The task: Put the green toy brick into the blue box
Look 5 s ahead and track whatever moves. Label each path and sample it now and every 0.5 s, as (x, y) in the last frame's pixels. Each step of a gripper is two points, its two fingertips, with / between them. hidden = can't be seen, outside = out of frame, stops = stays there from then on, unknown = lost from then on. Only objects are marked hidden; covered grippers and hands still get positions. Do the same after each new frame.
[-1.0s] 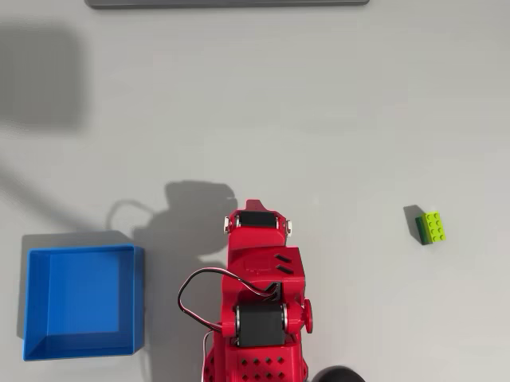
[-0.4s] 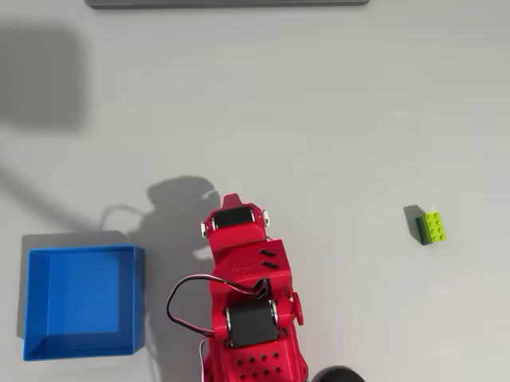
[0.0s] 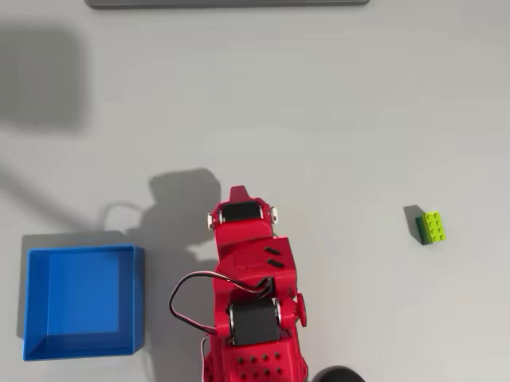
red robot gripper: (237, 186)/(238, 193) (286, 176)/(285, 184) (364, 174)/(358, 189) (436, 194)/(408, 228) (455, 212)/(416, 241) (445, 216)/(412, 241) (434, 217)/(415, 232) (406, 181)/(394, 196) (315, 112)/(311, 130) (182, 108)/(188, 127) (66, 184)/(80, 198)

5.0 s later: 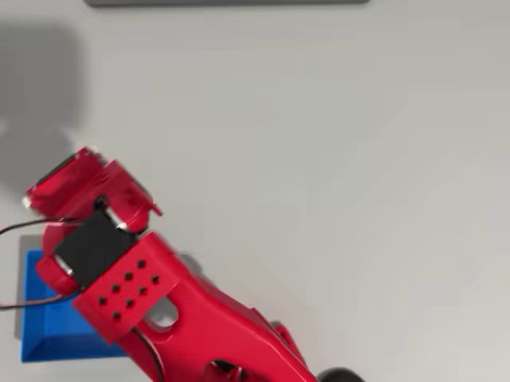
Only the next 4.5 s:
red robot gripper: (66, 184)/(80, 198) (37, 274)/(55, 282) (44, 282)/(70, 294) (56, 253)/(82, 269) (130, 197)/(145, 216) (231, 166)/(234, 184) (239, 191)/(240, 201) (244, 193)/(245, 201) stops

